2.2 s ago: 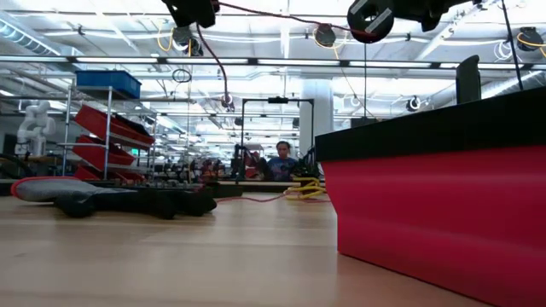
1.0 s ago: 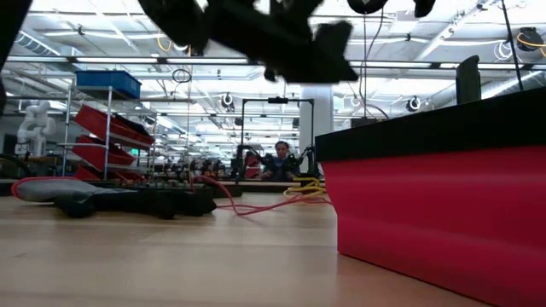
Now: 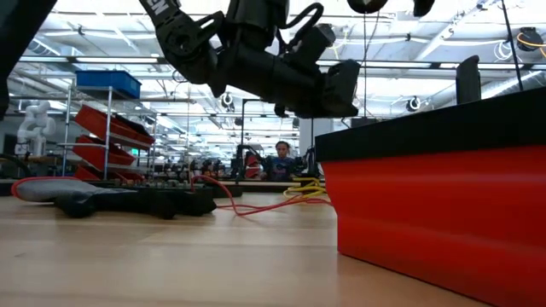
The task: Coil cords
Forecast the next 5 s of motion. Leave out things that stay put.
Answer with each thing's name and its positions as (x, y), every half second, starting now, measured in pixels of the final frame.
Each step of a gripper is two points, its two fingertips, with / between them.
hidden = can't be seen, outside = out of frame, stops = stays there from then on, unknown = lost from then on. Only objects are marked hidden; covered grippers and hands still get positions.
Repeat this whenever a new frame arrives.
black wire spool: (367, 0) (376, 26) (382, 45) (382, 66) (360, 83) (335, 76) (330, 53) (343, 29) (356, 11) stops
thin red wire: (300, 172) (299, 165) (295, 160) (295, 154) (296, 145) (298, 150) (302, 164) (304, 168) (311, 166) (316, 165) (316, 164)
robot's left gripper: (356, 111)/(357, 111) (336, 108)/(336, 108) (309, 82)/(309, 82) (313, 55)/(313, 55) (328, 21)/(328, 21) (348, 40)/(348, 40) (352, 75)/(352, 75) (339, 86)/(342, 86) (346, 87)/(353, 85) (367, 106)/(373, 102) (355, 110)/(362, 107)
robot's right gripper: outside (375, 16)/(375, 16) (380, 36)/(380, 36) (382, 54)/(382, 54) (358, 71)/(358, 71) (334, 62)/(334, 62) (332, 40)/(332, 40) (349, 22)/(349, 22) (361, 2)/(361, 2) outside (362, 4)/(362, 4)

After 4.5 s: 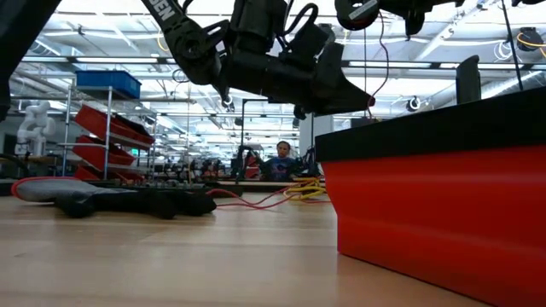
black wire spool: (357, 9) (357, 12) (357, 14) (357, 14) (357, 14) (358, 16) (362, 28) (373, 49) (370, 80) (364, 113) (340, 126)
thin red wire: (316, 165) (316, 164) (316, 164) (316, 164) (316, 164) (316, 164) (313, 165) (285, 159) (276, 156) (271, 154) (274, 148)
robot's left gripper: (367, 106)/(373, 102) (355, 110)/(362, 107) (357, 104)/(364, 96) (360, 112)/(368, 105) (369, 134)/(376, 130) (367, 142)/(373, 140) (360, 155)/(360, 155) (306, 128)/(306, 128) (271, 99)/(271, 99) (278, 92)/(278, 92) (300, 64)/(300, 64)
robot's right gripper: outside (362, 4)/(362, 4) (362, 4)/(362, 4) (362, 4)/(362, 4) (361, 4)/(361, 4) (361, 5)/(361, 5) (363, 20)/(363, 20) (371, 41)/(371, 41) (377, 56)/(377, 56) (367, 98)/(367, 98) (340, 112)/(340, 112)

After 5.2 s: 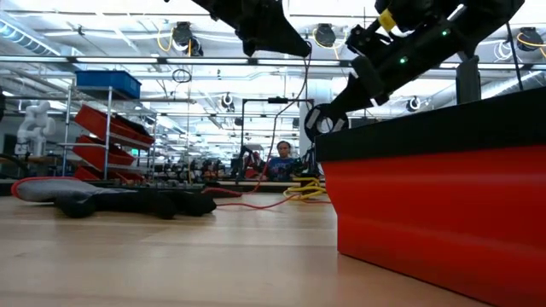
black wire spool: (326, 125) (312, 113) (310, 102) (320, 87) (338, 90) (347, 112) (349, 126) stops
thin red wire: (276, 145) (289, 158) (290, 164) (283, 167) (282, 170) (283, 173) (286, 181) (286, 195) (286, 196) (286, 197) (279, 187)
robot's left gripper: (308, 52)/(308, 52) (341, 77)/(341, 77) (344, 113)/(344, 113) (327, 132)/(327, 132) (314, 143)/(314, 143) (326, 115)/(326, 115) (308, 129)/(313, 129) (303, 139)/(309, 137) (306, 178)/(314, 176) (307, 203)/(316, 204) (309, 181)/(309, 181)
robot's right gripper: (327, 111)/(327, 111) (315, 101)/(315, 101) (312, 91)/(312, 91) (319, 63)/(319, 63) (346, 76)/(346, 76) (348, 104)/(348, 104) (351, 114)/(351, 114) stops

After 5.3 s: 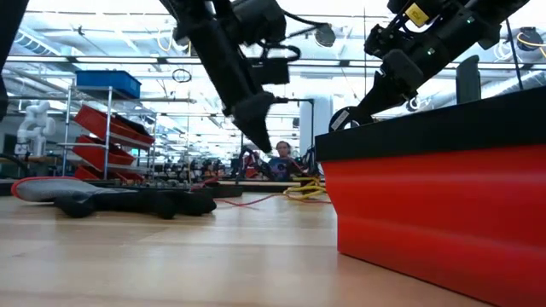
black wire spool: (350, 128) (350, 128) (345, 128) (322, 129) (315, 120) (311, 113) (305, 93) (311, 96) (311, 96) (311, 96) (311, 90)
thin red wire: (269, 175) (256, 151) (266, 126) (287, 128) (279, 139) (277, 139) (270, 144) (282, 157) (273, 148) (270, 148) (276, 164)
robot's left gripper: (269, 152)/(269, 152) (257, 95)/(257, 95) (269, 44)/(269, 44) (311, 33)/(311, 33) (353, 51)/(353, 51) (353, 54)/(353, 54) (343, 74)/(343, 74) (354, 95)/(354, 95) (348, 69)/(348, 69) (336, 81)/(336, 81) (338, 115)/(338, 115)
robot's right gripper: (353, 116)/(353, 116) (353, 116)/(353, 116) (351, 116)/(351, 116) (327, 117)/(327, 117) (321, 108)/(321, 108) (317, 100)/(317, 100) (313, 85)/(313, 85) (312, 82)/(312, 82) (313, 83)/(313, 83) (312, 82)/(312, 82) (310, 73)/(310, 74)

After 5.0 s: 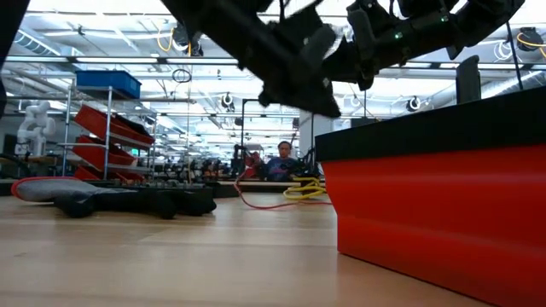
black wire spool: (311, 90) (317, 77) (329, 94) (340, 112) (320, 115) (311, 105) (309, 79) (311, 44) (320, 16) (333, 4) (342, 1)
thin red wire: (276, 164) (286, 170) (276, 161) (266, 152) (269, 150) (280, 142) (297, 128) (317, 111) (353, 87) (363, 78) (344, 88)
robot's left gripper: (338, 115)/(338, 115) (319, 144)/(319, 144) (303, 117)/(303, 117) (317, 95)/(317, 95) (324, 88)/(325, 87) (328, 79)/(336, 74) (340, 74)/(348, 68) (351, 47)/(359, 42) (359, 22)/(367, 16) (356, 25)/(365, 19) (344, 68)/(351, 66)
robot's right gripper: (310, 73)/(310, 74) (316, 61)/(316, 61) (336, 82)/(336, 82) (335, 99)/(335, 99) (317, 100)/(317, 100) (312, 93)/(312, 93) (308, 73)/(308, 73) (314, 31)/(314, 31) outside outside outside

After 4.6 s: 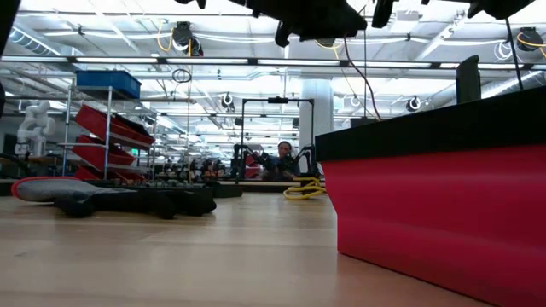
black wire spool: (336, 3) (343, 0) (343, 0) (343, 0) (347, 10) (354, 43) (349, 36) (344, 29) (341, 29) (348, 57) (355, 85)
thin red wire: (363, 78) (339, 90) (327, 94) (321, 99) (307, 107) (290, 115) (283, 116) (277, 116) (274, 116) (284, 113) (295, 111)
robot's left gripper: (356, 30)/(364, 25) (343, 70)/(350, 68) (328, 85)/(335, 84) (324, 94)/(327, 93) (311, 116)/(311, 116) (278, 98)/(278, 98) (264, 90)/(264, 90) (276, 100)/(276, 100) (266, 111)/(266, 111) (264, 113)/(264, 113) (284, 86)/(284, 86)
robot's right gripper: outside outside outside outside outside (348, 40)/(348, 40) (352, 54)/(352, 54) (339, 12)/(339, 12) (336, 10)/(336, 10) (339, 29)/(339, 29) (349, 71)/(349, 71)

